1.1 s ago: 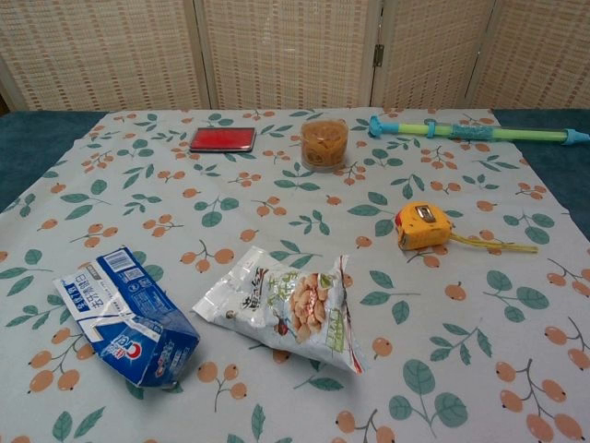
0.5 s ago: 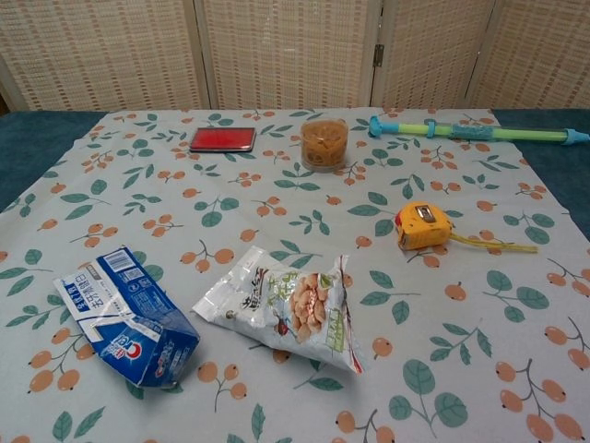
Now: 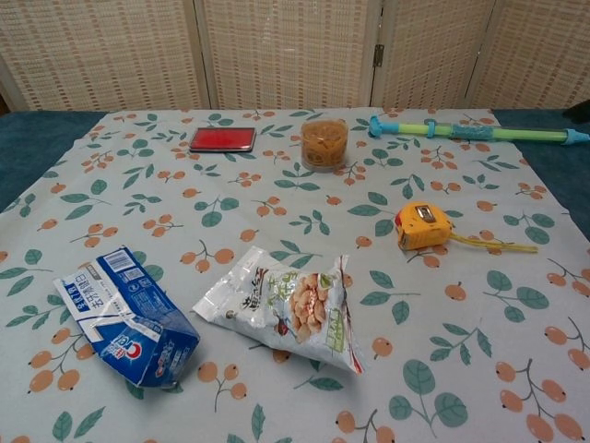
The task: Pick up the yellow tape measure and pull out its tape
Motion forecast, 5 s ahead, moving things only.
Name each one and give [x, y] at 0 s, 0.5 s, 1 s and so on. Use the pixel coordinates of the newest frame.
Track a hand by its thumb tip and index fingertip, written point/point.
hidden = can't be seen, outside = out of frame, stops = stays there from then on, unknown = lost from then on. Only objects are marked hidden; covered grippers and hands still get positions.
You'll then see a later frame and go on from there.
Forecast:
yellow tape measure: [424, 226] [424, 226] [424, 226] [419, 211] [380, 171] [317, 139] [253, 120] [241, 113] [246, 115] [251, 116] [258, 120]
left robot hand: outside outside outside outside [51, 131]/[66, 27] [96, 124]/[107, 19] [172, 113]/[174, 6] [225, 112]/[225, 6] [241, 110]/[237, 7] [241, 108]/[246, 1] [240, 101]/[246, 11]
right robot hand: [588, 189]/[563, 113] [471, 236]/[424, 164] [438, 244]/[392, 190] [428, 231]/[392, 191] [385, 193]/[358, 151] [318, 163]/[302, 114] [251, 145]/[247, 93] [237, 138]/[235, 87] [242, 140]/[240, 88] [247, 141]/[244, 89] [254, 144]/[251, 93]

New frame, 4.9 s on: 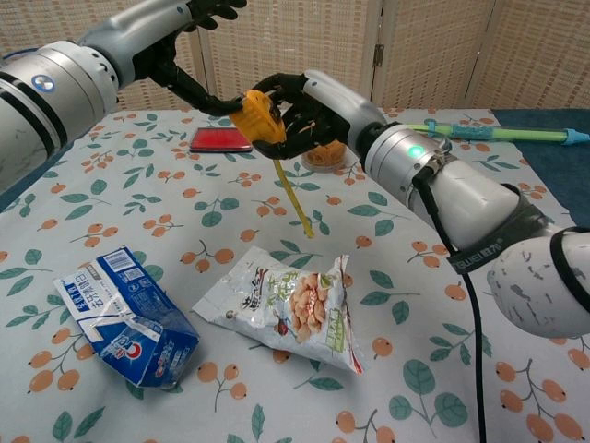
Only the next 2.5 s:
yellow tape measure: [257, 119] [259, 122] [260, 123] [274, 120] [330, 124] [418, 143]
left robot hand: [241, 103]/[245, 3] [236, 90]/[248, 45] [236, 91]/[237, 81] [229, 79]/[228, 72] [193, 67]/[191, 60] [142, 65]/[140, 55]
right robot hand: [254, 144]/[251, 92] [256, 146]/[254, 95] [258, 147]/[256, 96] [273, 144]/[269, 95] [335, 149]/[322, 102] [429, 168]/[405, 123]

